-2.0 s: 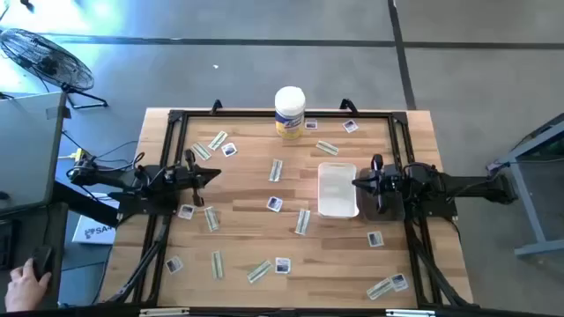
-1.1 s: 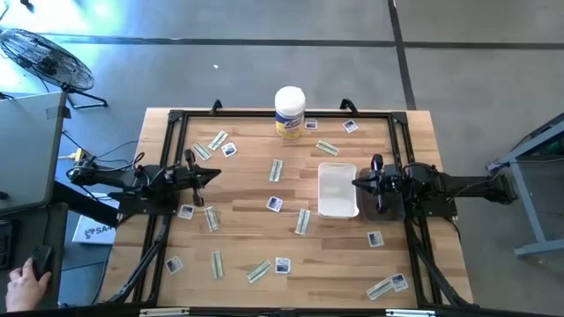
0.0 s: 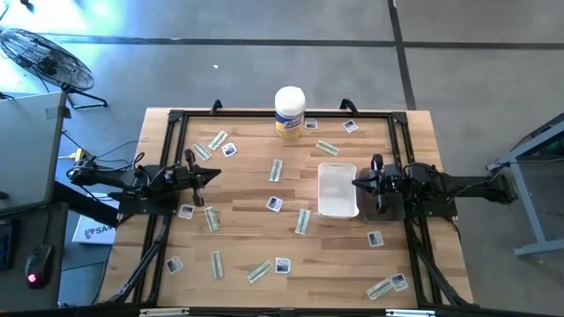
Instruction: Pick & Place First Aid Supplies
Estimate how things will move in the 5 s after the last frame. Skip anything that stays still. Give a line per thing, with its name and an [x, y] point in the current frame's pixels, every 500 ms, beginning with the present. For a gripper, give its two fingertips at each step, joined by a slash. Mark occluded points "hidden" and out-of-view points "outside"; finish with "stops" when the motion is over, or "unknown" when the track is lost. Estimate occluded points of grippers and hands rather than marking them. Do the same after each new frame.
robot's right gripper: [352, 182]/[351, 182] [352, 182]/[351, 182] [353, 169]/[353, 168] [362, 153]/[362, 153] [352, 182]/[352, 182] [327, 222]/[327, 222] [313, 227]/[313, 227] [332, 247]/[332, 247] [368, 260]/[371, 254] [367, 254]/[372, 251] [369, 248]/[375, 245]

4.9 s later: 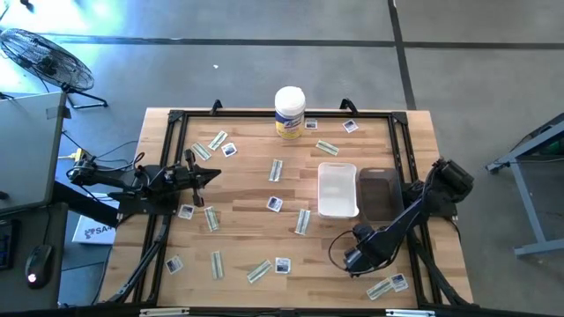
robot's right gripper: [369, 248]/[375, 245] [369, 247]/[374, 244] [365, 247]/[369, 245] [365, 247]/[368, 245] [362, 246]/[366, 244] [363, 246]/[364, 245] [363, 246]/[364, 245] [363, 247]/[365, 244] stops

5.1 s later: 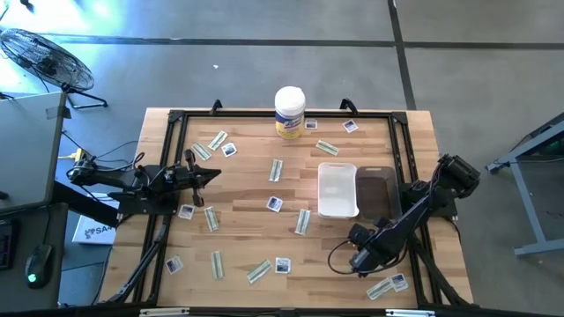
robot's right gripper: [365, 245]/[367, 242] [365, 242]/[365, 242] [362, 247]/[362, 247] [354, 249]/[354, 249] [354, 230]/[354, 230] [370, 193]/[370, 193] [375, 190]/[375, 190] [376, 190]/[379, 187] [347, 211]/[351, 207] [371, 273]/[376, 269] [391, 281]/[396, 278]

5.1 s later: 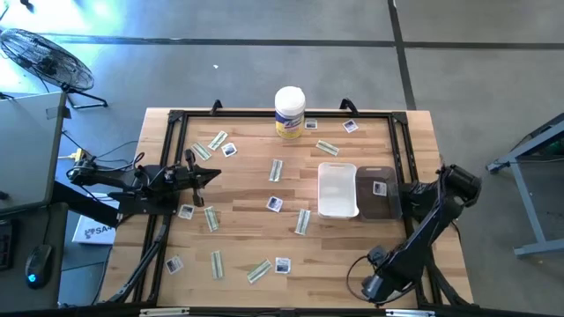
robot's right gripper: [391, 282]/[396, 278] [379, 290]/[384, 286] [359, 282]/[363, 278] [343, 289]/[345, 283] [344, 295]/[344, 290] [339, 282]/[340, 277] [341, 277]/[342, 272] [344, 275]/[345, 270] [344, 277]/[344, 272] [339, 270]/[339, 270] [335, 271]/[335, 271]

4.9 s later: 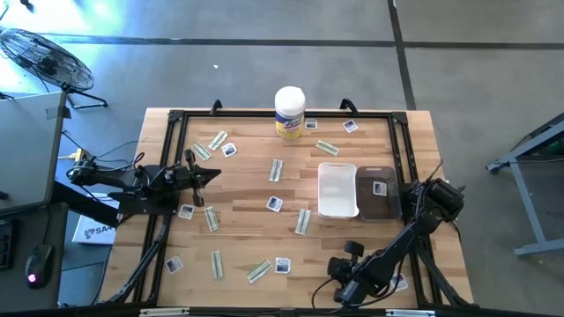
square alcohol wipe packet: [398, 282] [398, 282] [398, 282] [398, 282] [398, 282] hidden hidden [398, 282] [387, 287] [381, 290] hidden
robot's right gripper: [336, 270]/[336, 270] [321, 243]/[321, 243] [322, 176]/[322, 176] [330, 177]/[332, 175] [319, 225]/[321, 221] [378, 282]/[382, 279] [389, 282]/[394, 280] [388, 282]/[392, 279] [382, 288]/[386, 286] [354, 285]/[357, 283] [380, 293]/[384, 291]

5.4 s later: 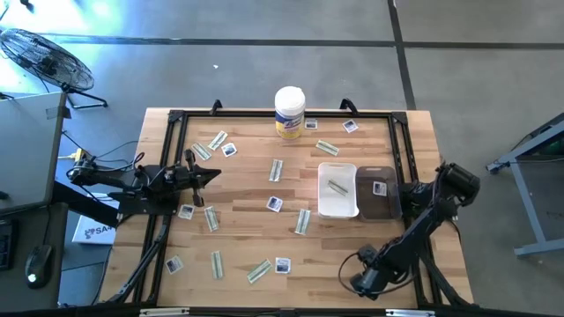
robot's right gripper: [372, 280]/[376, 277] [353, 273]/[356, 269] [361, 284]/[363, 280] [359, 279]/[360, 274] [359, 279]/[360, 274] [360, 283]/[361, 278] [360, 279]/[361, 275] [360, 277]/[360, 277] [350, 262]/[350, 262] [366, 198]/[366, 198] [371, 193]/[374, 191]

